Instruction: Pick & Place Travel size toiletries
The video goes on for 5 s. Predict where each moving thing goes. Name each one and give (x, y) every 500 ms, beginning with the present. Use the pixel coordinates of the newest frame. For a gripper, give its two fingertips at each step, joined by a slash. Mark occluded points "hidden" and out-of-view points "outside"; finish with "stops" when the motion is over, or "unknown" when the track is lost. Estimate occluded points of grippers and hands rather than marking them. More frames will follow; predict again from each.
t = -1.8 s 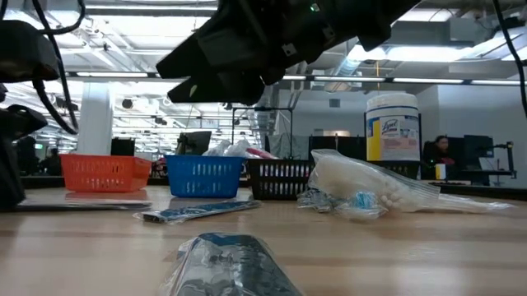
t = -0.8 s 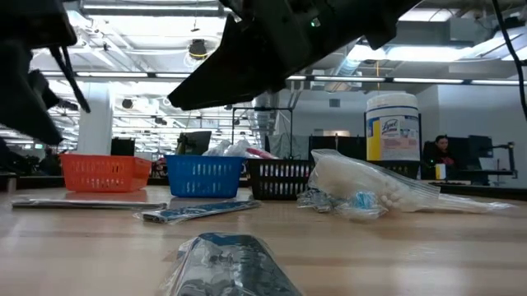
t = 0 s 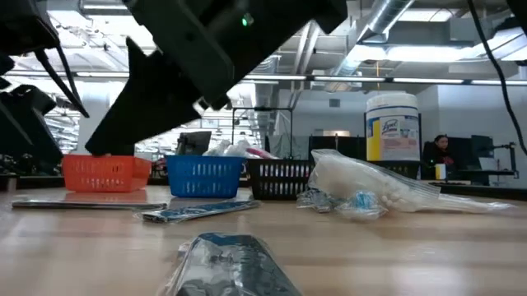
black comb in clear wrapper: (89, 204) (89, 204) (89, 204) (98, 203) (108, 202) (112, 204) (116, 206) stops
robot's left gripper: (63, 157)/(33, 149) (56, 187)/(9, 184) (56, 196)/(16, 195) (53, 196)/(9, 192) (54, 195)/(11, 188) (59, 193)/(16, 191) (66, 200)/(34, 206) (55, 203)/(24, 209) (69, 200)/(33, 210) (89, 204)/(41, 213) (75, 204)/(65, 206)
robot's right gripper: (92, 153)/(115, 146) (121, 180)/(140, 171) (120, 230)/(140, 215) (149, 235)/(162, 228) (156, 229)/(157, 228) (152, 225)/(152, 225) (126, 123)/(138, 125) (171, 202)/(183, 190) (150, 191)/(166, 181) (152, 223)/(175, 209) (154, 221)/(173, 210)

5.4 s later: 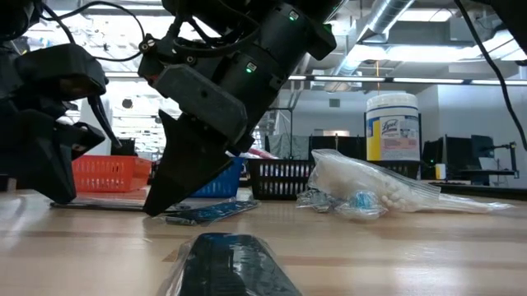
black comb in clear wrapper: (116, 206) (116, 206) (131, 207) (133, 206) (133, 199) (132, 192) (123, 205) (141, 209) (147, 210) stops
black comb in clear wrapper: (210, 212) (210, 212) (233, 212) (254, 214) stops
robot's left gripper: (65, 207)/(65, 207) (83, 174)/(83, 174) (85, 139)/(85, 139) (47, 140)/(46, 140) (31, 178)/(31, 177) (32, 174)/(32, 174) (41, 166)/(41, 166) (42, 165)/(42, 165) (42, 164)/(42, 164) (43, 160)/(42, 160) (68, 147)/(32, 132)
robot's right gripper: (155, 220)/(171, 211) (153, 212)/(165, 206) (197, 190)/(202, 186) (192, 145)/(192, 145) (202, 177)/(202, 177) (205, 192)/(205, 192) (193, 240)/(193, 240) (192, 168)/(192, 168) (225, 192)/(225, 192) (223, 190)/(223, 190) (213, 194)/(213, 194)

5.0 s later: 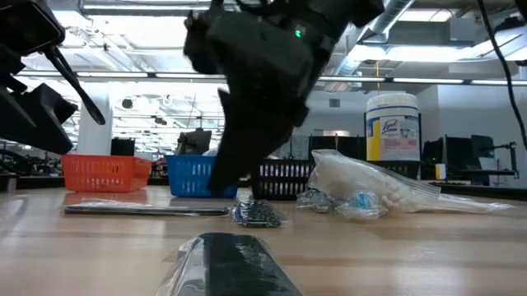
black comb in clear wrapper: (147, 210) (148, 210) (148, 210) (148, 210) (148, 210) (148, 210) (148, 209) (150, 209) (155, 203) (160, 188) (166, 176)
robot's left gripper: (68, 147)/(32, 132) (72, 145)/(25, 125) (80, 144)/(38, 128) (85, 177)/(65, 170) (83, 188)/(64, 180) (96, 185)/(77, 176) (104, 206)/(87, 202) (99, 208)/(90, 206) (97, 204)/(96, 204) (113, 148)/(113, 148) (112, 147)/(112, 147)
robot's right gripper: (213, 194)/(213, 194) (215, 222)/(215, 222) (206, 213)/(206, 213) (188, 158)/(189, 158) (180, 159)/(195, 157) (179, 160)/(196, 157) (180, 160)/(196, 157) (181, 161)/(196, 158) (182, 162)/(197, 159) (201, 168)/(209, 157) (199, 161)/(209, 148)

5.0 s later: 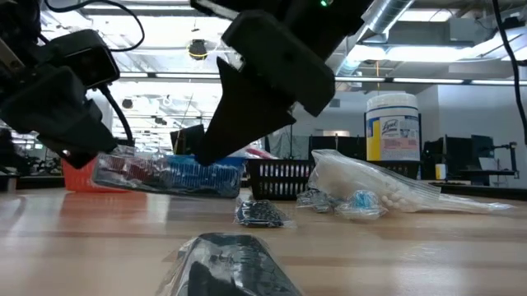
black comb in clear wrapper: (166, 176) (152, 189) (154, 188) (155, 187) (155, 187) (155, 187) (157, 170) (153, 60) hidden hidden hidden
robot's left gripper: (112, 147)/(112, 147) (91, 166)/(91, 166) (93, 166)/(93, 166) (95, 162)/(95, 162) (95, 162)/(95, 162) (95, 161)/(95, 161) (108, 131)/(107, 130) outside outside outside outside
robot's right gripper: (199, 161)/(209, 148) (170, 152)/(185, 147) (177, 161)/(190, 159) (179, 165)/(192, 164) (191, 198)/(202, 193) (181, 199)/(192, 195) (197, 203)/(197, 203) (179, 99)/(180, 99) outside outside outside

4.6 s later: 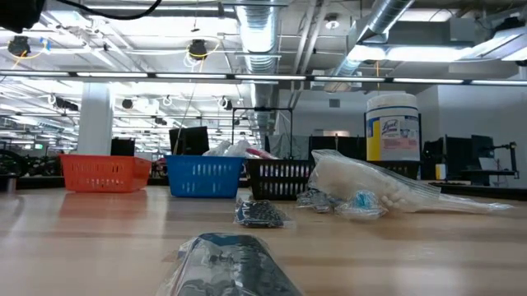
robot's left gripper: outside outside (196, 27)/outside outside outside outside outside outside outside outside outside

